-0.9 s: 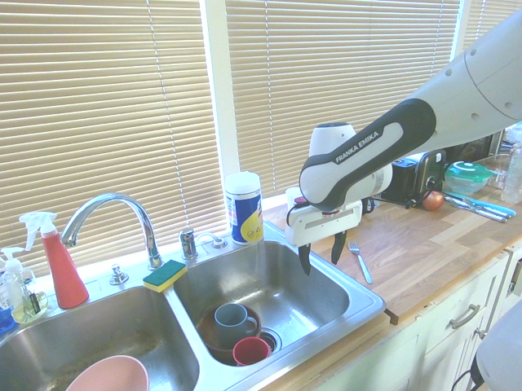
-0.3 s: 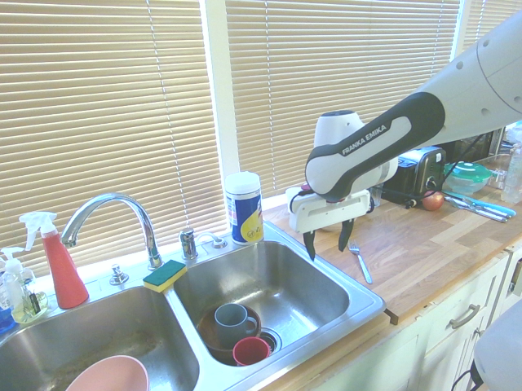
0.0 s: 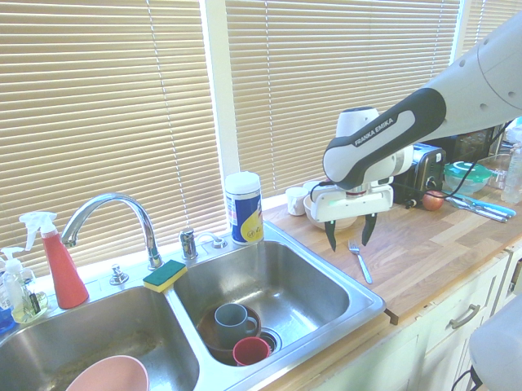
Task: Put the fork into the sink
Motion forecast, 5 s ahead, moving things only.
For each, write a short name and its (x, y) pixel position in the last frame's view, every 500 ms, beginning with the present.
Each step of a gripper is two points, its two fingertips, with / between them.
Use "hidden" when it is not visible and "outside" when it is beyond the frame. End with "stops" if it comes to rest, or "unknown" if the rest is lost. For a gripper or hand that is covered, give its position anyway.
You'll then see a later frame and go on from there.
silver fork: (360, 262) (360, 262) (360, 262) (359, 262) (345, 259) (324, 253) (304, 248) (275, 297) (277, 320) (280, 325) (272, 333)
robot gripper: (334, 251)/(364, 246) (345, 254)/(373, 250) (341, 257)/(369, 255) (345, 259)/(362, 258) (334, 255)/(344, 255) (315, 249)/(322, 248) (296, 242)/(300, 241) (268, 291)/(272, 290) (271, 313)/(274, 311) (274, 320)/(278, 318) (267, 322)/(276, 317)

